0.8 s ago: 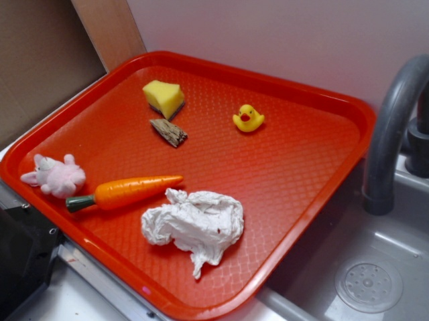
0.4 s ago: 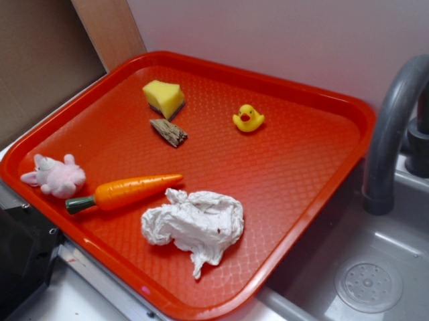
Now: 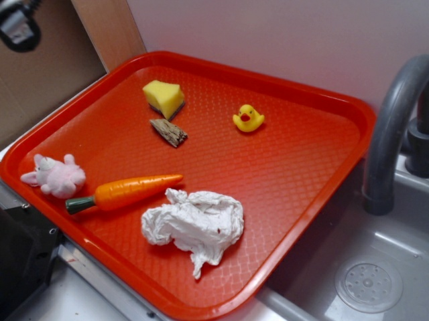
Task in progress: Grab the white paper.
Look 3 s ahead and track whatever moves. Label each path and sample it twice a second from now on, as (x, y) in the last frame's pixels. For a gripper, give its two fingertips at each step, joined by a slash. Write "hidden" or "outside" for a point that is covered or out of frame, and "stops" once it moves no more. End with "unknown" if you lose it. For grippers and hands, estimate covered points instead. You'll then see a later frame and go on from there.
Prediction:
crumpled white paper: (196, 226) (196, 226) (196, 226) (196, 226) (186, 206) (162, 157) (139, 107)
robot's right gripper: (29, 6)/(45, 40) (154, 91)/(137, 152) (183, 160)/(147, 215) (191, 199)/(156, 250) (207, 221)/(188, 257) (182, 205)/(177, 223) (146, 101)/(152, 113)

